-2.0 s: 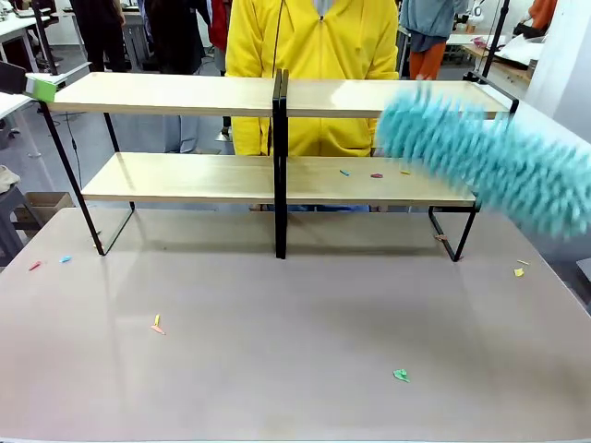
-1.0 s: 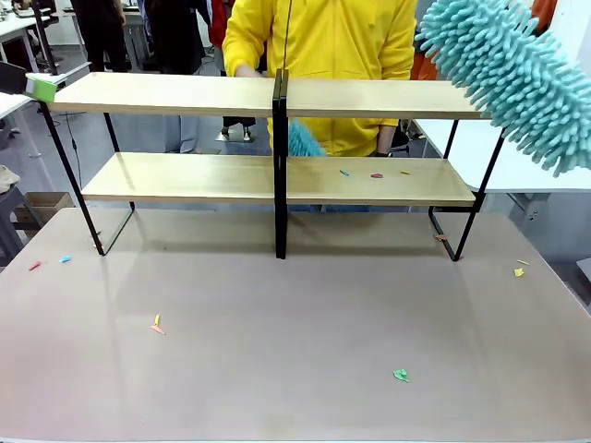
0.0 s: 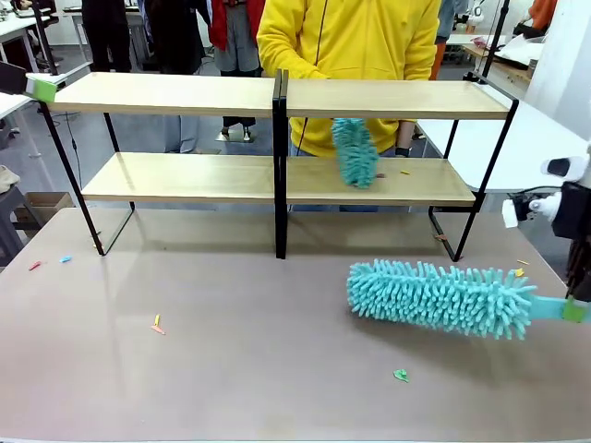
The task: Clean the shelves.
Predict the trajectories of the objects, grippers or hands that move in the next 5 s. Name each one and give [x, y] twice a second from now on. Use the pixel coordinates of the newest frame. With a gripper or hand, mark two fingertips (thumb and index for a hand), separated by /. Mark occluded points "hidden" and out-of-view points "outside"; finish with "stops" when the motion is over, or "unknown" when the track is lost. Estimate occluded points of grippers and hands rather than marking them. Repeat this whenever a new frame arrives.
turquoise microfiber duster: [471, 303] [469, 308] [504, 341] [518, 359] [494, 320] [462, 268] [450, 260] [444, 257] [448, 263] [451, 269] [445, 269]
teal microfiber duster: [350, 138] [393, 145] [422, 151] [421, 147] [352, 166] [268, 192] hidden hidden hidden hidden [286, 188]
magenta paper scrap: [380, 175] hidden hidden [485, 267] hidden hidden hidden hidden hidden hidden hidden
yellow paper scrap: [404, 173] hidden hidden [472, 247] [472, 247] [472, 247] hidden hidden hidden [472, 247] hidden
hand on the left: [339, 93]/[332, 102] [366, 105]/[361, 112] [387, 108]/[381, 116] [378, 105]/[373, 114] outside outside outside [255, 205]/[248, 209] outside outside outside
hand on the right: [392, 178]/[396, 191] [375, 131]/[380, 140] [385, 124]/[394, 135] [395, 143]/[402, 150] [386, 166]/[390, 175] [371, 189]/[374, 202] [367, 195]/[368, 207] [364, 197]/[364, 208] [364, 193]/[366, 205] [365, 188]/[368, 201] [385, 188]/[388, 201]
robot's right gripper: [569, 316]/[570, 320] [567, 321]/[568, 325] outside outside [588, 331]/[589, 336] [522, 287]/[520, 290] [501, 274]/[498, 276] [490, 288]/[485, 290] [494, 296]/[489, 298] [490, 299]/[484, 300] [466, 300]/[459, 300]

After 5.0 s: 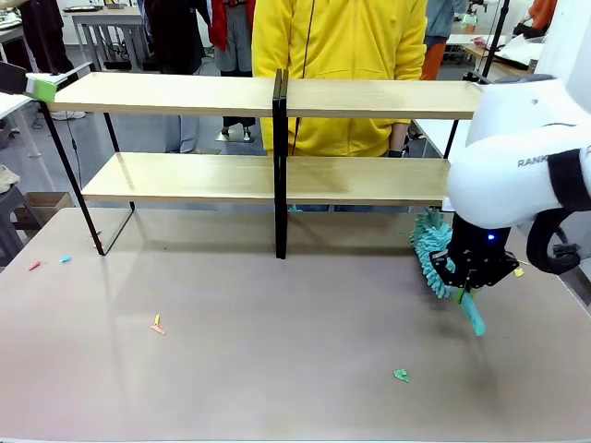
turquoise microfiber duster: [445, 269] [455, 262] [444, 262] [448, 274] [506, 290] [572, 231] [586, 19] [582, 20] [582, 20] [522, 154] [467, 249]
robot's left gripper: [50, 94]/[12, 83] [50, 94]/[12, 83] [50, 94]/[12, 83] [50, 94]/[12, 83] [50, 94]/[12, 83] [50, 94]/[11, 83] [50, 94]/[12, 83] [50, 94]/[12, 83] [50, 94]/[12, 83] [115, 135]/[98, 139] [110, 207]/[106, 246]
robot's right gripper: [466, 300]/[459, 300] [470, 294]/[463, 293] [454, 291]/[447, 290] [458, 296]/[452, 296] outside outside outside outside outside outside [514, 287]/[514, 291]

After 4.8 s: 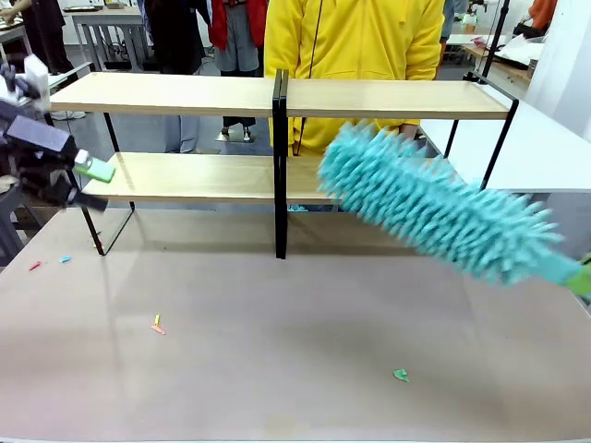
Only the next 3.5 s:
turquoise microfiber duster: [476, 220] [455, 292] [447, 347] [450, 354] stops
robot's left gripper: [110, 179]/[105, 206] [152, 244]/[147, 290] [129, 219]/[127, 265] [132, 225]/[129, 271] stops
robot's right gripper: [570, 282]/[570, 286] [486, 302]/[486, 306] [533, 353]/[536, 358] [539, 301]/[547, 328] outside outside outside outside

